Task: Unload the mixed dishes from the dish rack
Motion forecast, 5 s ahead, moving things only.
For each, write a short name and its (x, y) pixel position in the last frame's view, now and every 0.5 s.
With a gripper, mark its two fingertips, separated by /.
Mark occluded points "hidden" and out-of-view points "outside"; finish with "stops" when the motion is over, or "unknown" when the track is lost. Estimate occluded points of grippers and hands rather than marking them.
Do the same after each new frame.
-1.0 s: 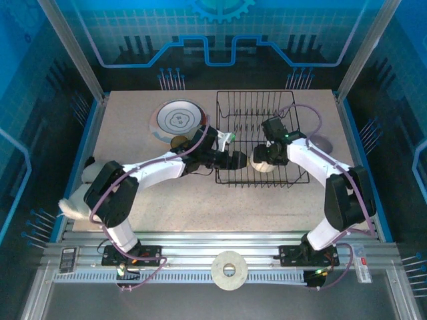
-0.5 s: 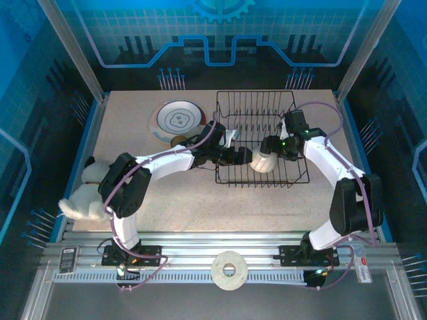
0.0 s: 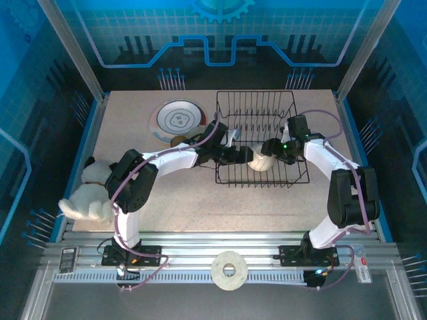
cream bowl: (261, 157) (251, 155) (252, 153) (254, 151) (255, 149) (258, 146) (262, 148) (260, 151) (256, 152) (250, 148) (245, 147)
robot's left gripper: (238, 160)/(252, 158) (235, 157)/(252, 153) (234, 157)/(251, 151) (239, 155)/(254, 146) (244, 150)/(253, 142) (252, 148)/(256, 143) (258, 144)/(259, 143) (260, 144)/(260, 143) (258, 151)/(258, 151) (251, 158)/(251, 159) (240, 164)/(240, 165)
robot's right gripper: (264, 152)/(276, 158) (257, 150)/(264, 154) (260, 149)/(264, 152) (263, 147)/(266, 149) (266, 144)/(268, 145) (269, 144)/(271, 145) (274, 148)/(275, 149) (273, 150)/(277, 153) (277, 132)/(295, 141) (270, 127)/(293, 132) (252, 142)/(273, 140)

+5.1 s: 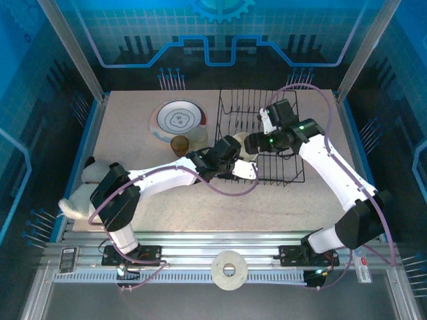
cream bowl: (244, 147) (244, 147) (246, 145) (270, 135) (289, 133) (305, 137) (320, 140) stops
robot's left gripper: (241, 163)/(241, 163) (243, 162)/(242, 163) (245, 161)/(245, 161) (258, 138)/(255, 162) (222, 126)/(243, 147) (180, 150)/(203, 159) (175, 157)/(197, 167) (175, 158)/(197, 167) (173, 160)/(195, 166) (144, 162)/(169, 160) (127, 156)/(151, 152)
robot's right gripper: (249, 146)/(270, 143) (256, 148)/(265, 147) (260, 146)/(262, 146) (276, 142)/(277, 142) (326, 139)/(327, 139) (327, 153)/(328, 153) (328, 151)/(328, 152) (325, 145)/(329, 153) (314, 124)/(332, 141) (292, 141)/(316, 148) (287, 146)/(311, 149)

